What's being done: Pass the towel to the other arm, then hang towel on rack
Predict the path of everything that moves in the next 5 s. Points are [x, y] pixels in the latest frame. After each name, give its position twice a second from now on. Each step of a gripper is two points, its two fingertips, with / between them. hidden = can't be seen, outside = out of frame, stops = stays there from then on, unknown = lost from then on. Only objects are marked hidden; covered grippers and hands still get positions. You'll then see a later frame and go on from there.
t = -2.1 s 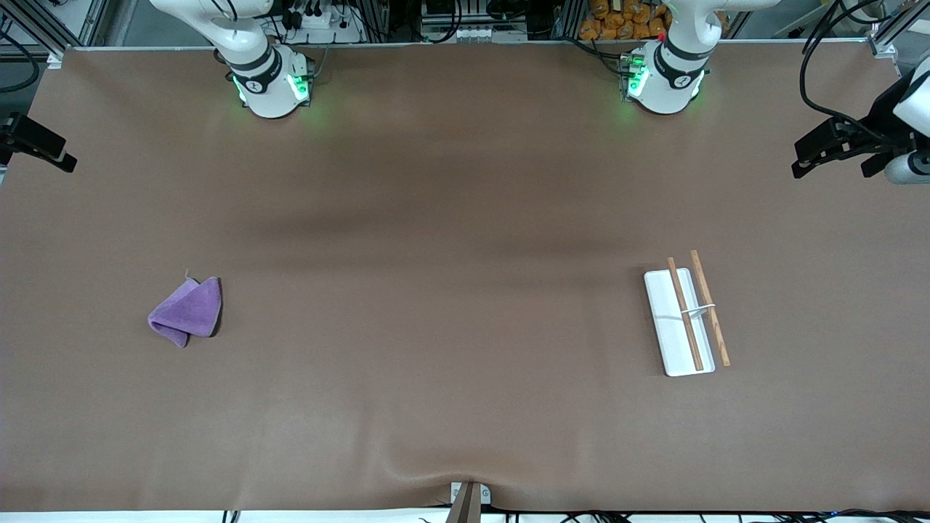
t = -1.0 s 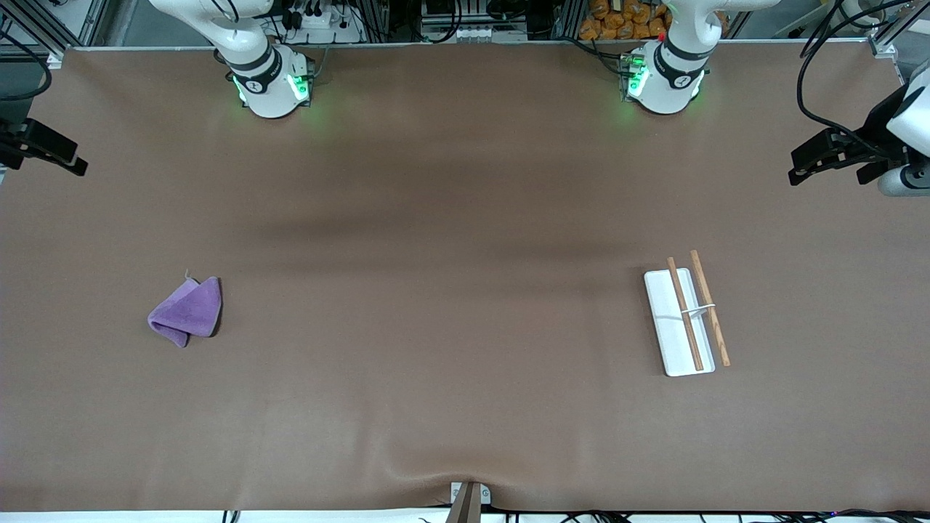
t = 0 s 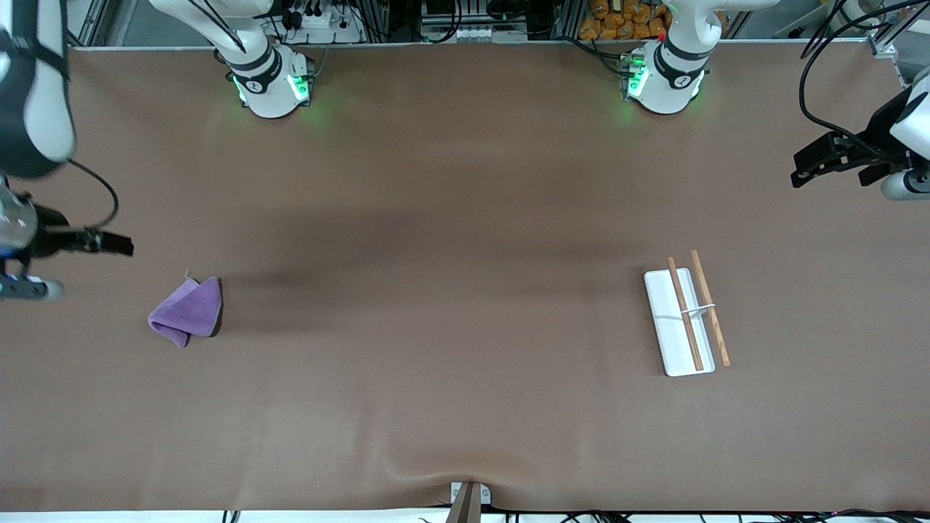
purple towel: [187, 309] [187, 309] [187, 309] [187, 309] [187, 309] [188, 309] [191, 309] [194, 309] [230, 308] [307, 290] [398, 264]
robot's left gripper: [796, 183]/[859, 180] [798, 183]/[861, 180] [799, 184]/[861, 180] [804, 184]/[867, 180] [804, 184]/[867, 180] [804, 185]/[866, 181] [805, 185]/[867, 181] [809, 185]/[871, 180] [807, 183]/[869, 179] [778, 193]/[835, 192] [727, 223]/[779, 217]
robot's right gripper: [76, 247]/[129, 251] [87, 307]/[135, 301] [122, 316]/[164, 304] [147, 328]/[183, 304] [167, 332]/[197, 302] [170, 330]/[198, 301] [183, 314]/[193, 305] [187, 307]/[188, 306] [213, 304]/[214, 303] [307, 296]/[308, 295] [418, 254]/[419, 252]

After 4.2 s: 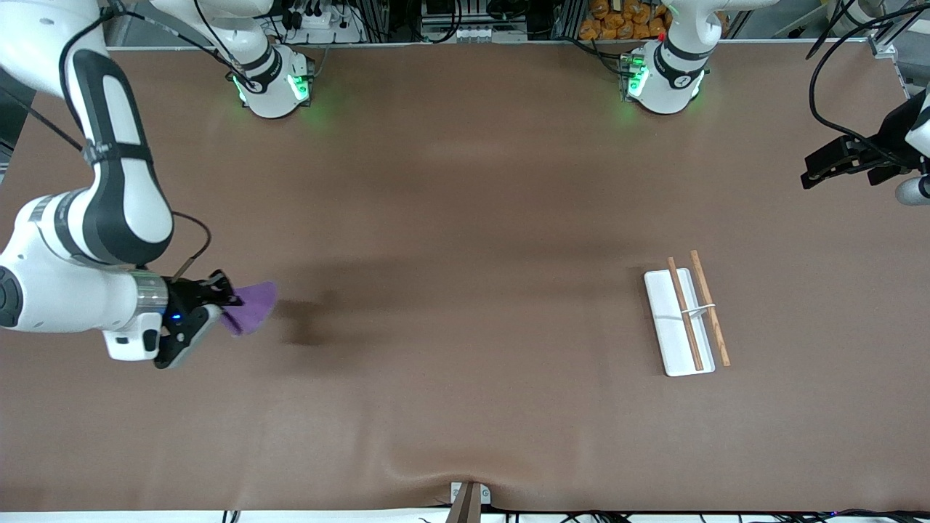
purple towel: [246, 308] [337, 282] [428, 255] [519, 229] [525, 231] [529, 234] [529, 234] [529, 234] [529, 234] [529, 234] [548, 237]
robot's left gripper: [806, 184]/[867, 179] [763, 206]/[817, 205] [711, 228]/[762, 219] [663, 256]/[708, 237] [646, 271]/[682, 244] [595, 266]/[618, 229] [577, 258]/[592, 228] [567, 236]/[581, 206] [565, 225]/[573, 206] [565, 219]/[567, 212] [580, 221]/[580, 220]
robot's right gripper: [240, 302]/[241, 301] [346, 288]/[347, 286] [449, 243]/[449, 241] [525, 211]/[526, 209] [542, 213]/[542, 211] stops

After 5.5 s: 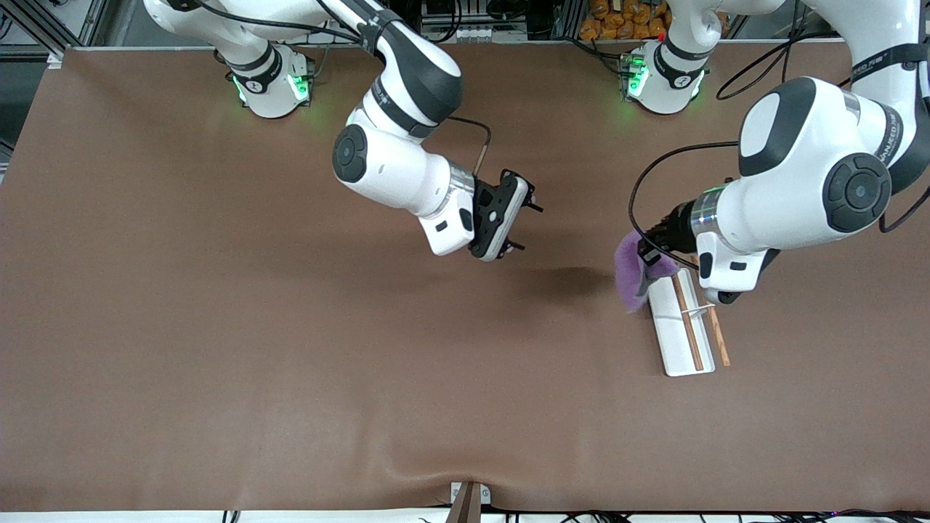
purple towel: [639, 270] [624, 283] [648, 317] [675, 311] [710, 306] [716, 303] [695, 305] [686, 307] stops
robot's left gripper: [638, 239]/[639, 239] [667, 270]/[668, 270] [681, 309]/[682, 308] [718, 307]/[719, 306] [773, 300]/[773, 299] [782, 296]/[782, 296] [766, 300]/[784, 294] [775, 293]/[817, 283] [810, 254]/[867, 247] [801, 225]/[861, 219] [795, 191]/[858, 187]
robot's right gripper: [523, 243]/[539, 211] [445, 283]/[470, 242] [346, 314]/[376, 276] [224, 302]/[261, 267] [98, 258]/[145, 231] [66, 200]/[119, 192] [57, 168]/[115, 168] [42, 175]/[102, 176] [26, 174]/[86, 177] stops

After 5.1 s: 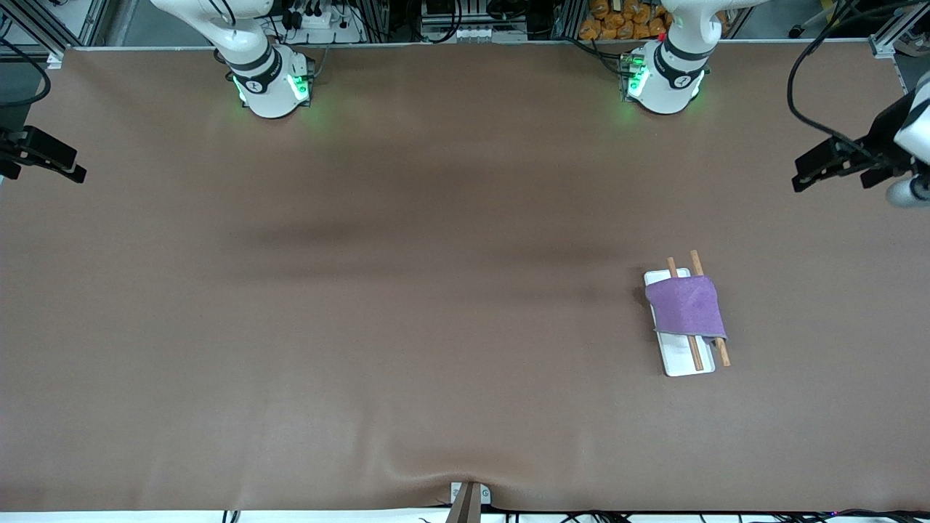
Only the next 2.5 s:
robot's left gripper: [798, 186]/[861, 181] [791, 156]/[856, 151] [790, 152]/[851, 147] [792, 158]/[852, 148] [787, 157]/[848, 151] [796, 156]/[860, 152]

